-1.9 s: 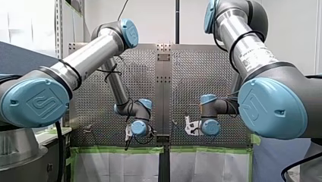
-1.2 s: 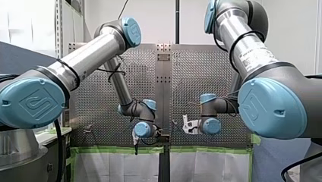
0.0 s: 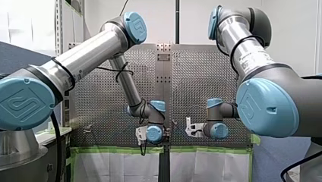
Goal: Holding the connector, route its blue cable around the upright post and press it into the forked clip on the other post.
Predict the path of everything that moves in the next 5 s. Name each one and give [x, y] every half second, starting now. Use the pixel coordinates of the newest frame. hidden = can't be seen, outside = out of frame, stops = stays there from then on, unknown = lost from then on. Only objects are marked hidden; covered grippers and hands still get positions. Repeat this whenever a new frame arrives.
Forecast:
robot's left gripper: [161, 128] [161, 130] [166, 135] [165, 132] [159, 130] [160, 130] [160, 130] [160, 130] [160, 130] [163, 126] [165, 127]
robot's right gripper: [196, 128] [195, 133] [194, 133] [194, 132] [197, 132] [198, 132] [198, 131] [198, 131] [200, 129] [200, 128] [204, 127]

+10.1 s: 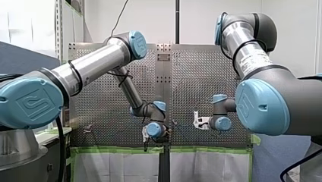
robot's left gripper: [166, 131] [165, 127] [166, 130] [169, 125] [171, 127] [171, 127] [168, 121] [164, 112] [160, 107] [154, 102] [149, 98]

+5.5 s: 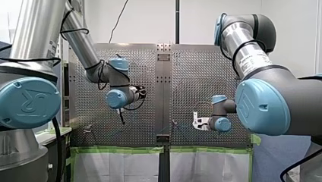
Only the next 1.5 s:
robot's left gripper: [143, 92] [138, 105] stops
robot's right gripper: [203, 122] [203, 122] [205, 116] [205, 101]

